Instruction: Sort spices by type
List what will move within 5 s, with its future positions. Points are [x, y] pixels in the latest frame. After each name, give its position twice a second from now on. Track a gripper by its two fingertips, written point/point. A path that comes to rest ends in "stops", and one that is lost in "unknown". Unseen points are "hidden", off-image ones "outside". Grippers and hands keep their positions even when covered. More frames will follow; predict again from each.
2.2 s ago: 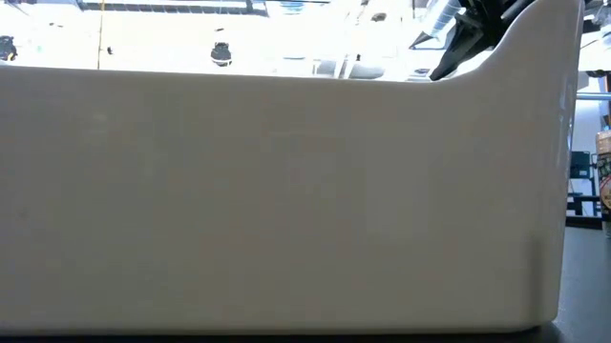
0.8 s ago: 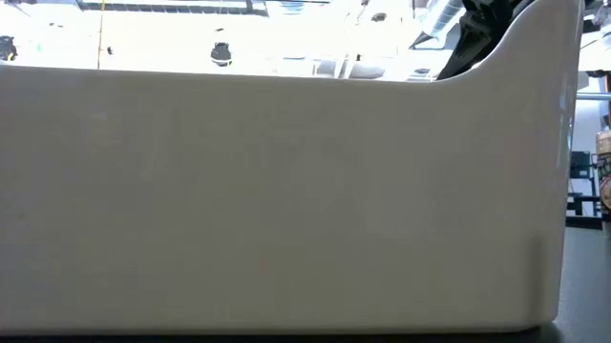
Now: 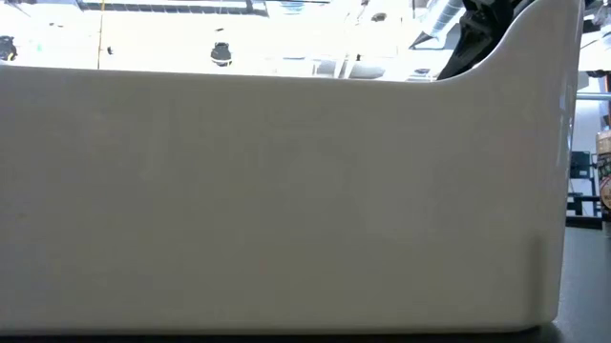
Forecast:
left gripper: outside outside [62, 129]/[100, 129] [119, 129]/[162, 129] [138, 139]/[181, 139] [153, 150]/[196, 150] [152, 158]/[195, 158] [150, 161]/[193, 161] [149, 171]/[190, 171] [155, 171]/[183, 171] [157, 171]/[181, 171]
right gripper: [434, 82]/[439, 85] [434, 82]/[439, 85] [433, 80]/[438, 83] [425, 80]/[430, 82] [421, 79]/[425, 81] [417, 78]/[422, 81] stops

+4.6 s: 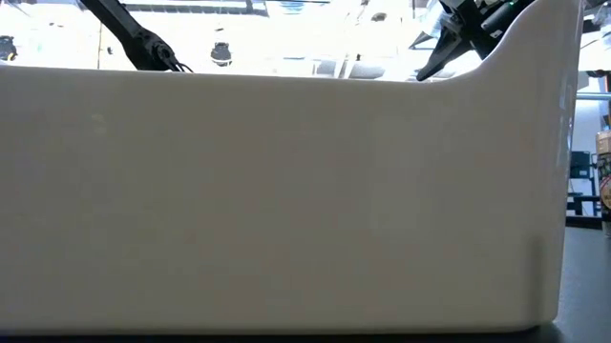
left gripper: [157, 171]/[181, 171] [157, 171]/[181, 171] [157, 163]/[182, 163] [158, 151]/[182, 151] [161, 141]/[186, 141] [167, 152]/[192, 152] [172, 162]/[197, 162] stops
right gripper: [416, 78]/[420, 81] [416, 78]/[420, 81] [416, 78]/[420, 81] [416, 79]/[420, 81] [414, 78]/[427, 82] [424, 98]/[462, 107] [406, 152]/[451, 155] [420, 157]/[468, 160] [467, 129]/[514, 132] [478, 132]/[524, 137] [457, 148]/[503, 154]

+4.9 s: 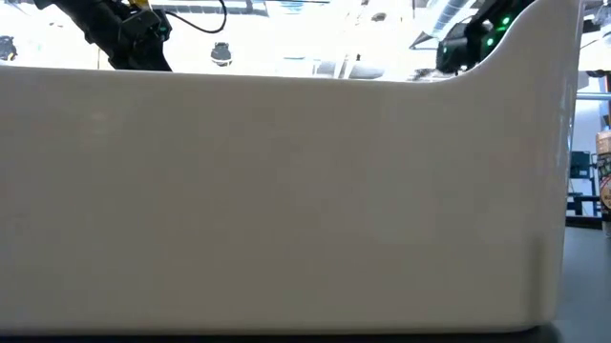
dark spice jar with tan label: hidden hidden hidden hidden hidden hidden hidden hidden [431, 51] [372, 34] hidden
left gripper: [172, 162]/[197, 162] [168, 163]/[193, 163] [165, 165]/[190, 165] [161, 166]/[188, 166] [159, 167]/[186, 167] stops
right gripper: [460, 146]/[506, 152] [445, 155]/[490, 162] [438, 158]/[482, 166] [437, 158]/[481, 166] [433, 166]/[473, 172] [442, 155]/[477, 161] [454, 139]/[484, 145] [465, 122]/[491, 130] [442, 60]/[467, 77] [371, 14]/[394, 38] [325, 30]/[352, 49]

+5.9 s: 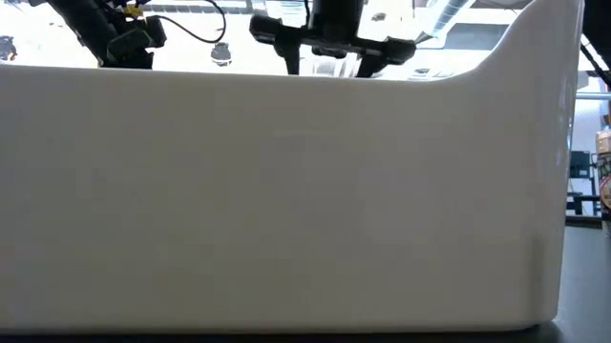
left gripper: [145, 173]/[176, 173] [145, 173]/[176, 173] [145, 174]/[176, 174] [144, 174]/[175, 174] [144, 175]/[174, 175] [140, 176]/[173, 176] [136, 176]/[172, 176] [88, 169]/[130, 169] [19, 157]/[67, 157] outside outside
right gripper: [301, 112]/[344, 114] [299, 143]/[342, 145] [297, 167]/[341, 169] [293, 168]/[344, 170] [288, 168]/[347, 170] [292, 118]/[353, 126] [301, 32]/[361, 52] [355, 8]/[400, 29] [455, 46]/[497, 57] [480, 77]/[524, 82] [477, 79]/[524, 84]

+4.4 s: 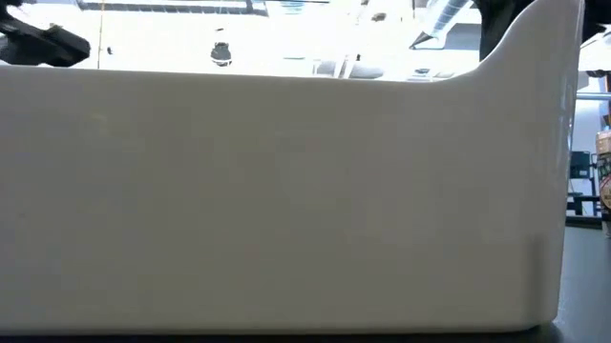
spice bottle with yellow-green label: hidden hidden hidden hidden hidden hidden [123, 0] [167, 2] [190, 12] [203, 13] [240, 17]
left gripper: outside outside outside outside outside outside outside outside [201, 3]/[185, 0] [216, 6]/[198, 0] [249, 10]/[236, 0]
right gripper: [482, 76]/[525, 81] [477, 79]/[524, 84] [478, 80]/[525, 85] [479, 81]/[525, 86] [476, 80]/[523, 86] [473, 75]/[520, 84] [466, 62]/[510, 80] [453, 67]/[498, 85] [441, 74]/[485, 91] [431, 71]/[474, 91] [394, 71]/[432, 83]

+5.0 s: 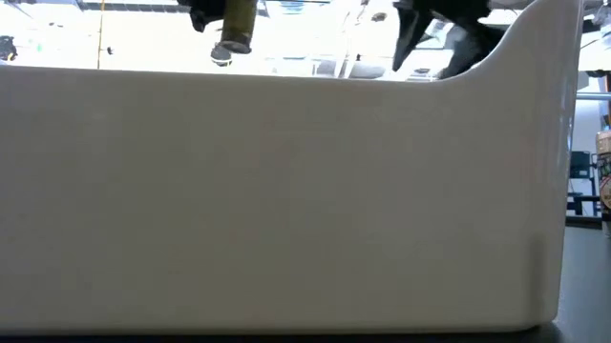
spice bottle with yellow-green label: [240, 17] [256, 9] [272, 11] [289, 13] [299, 14] [301, 15] [302, 15] [340, 16] [388, 17] hidden hidden
left gripper: [249, 10]/[236, 0] [264, 3]/[252, 0] [280, 7]/[269, 0] [295, 10]/[286, 0] [305, 13]/[296, 0] [306, 14]/[296, 0] [306, 15]/[297, 0] [306, 15]/[293, 0] [306, 14]/[288, 0] stops
right gripper: [394, 71]/[432, 83] [398, 74]/[423, 81] [373, 46]/[384, 62] [347, 17]/[346, 43] [326, 2]/[320, 31] [312, 7]/[312, 31] [298, 11]/[304, 31] [334, 17]/[341, 33] [382, 23]/[389, 37] [432, 47]/[444, 57] [482, 83]/[502, 89]

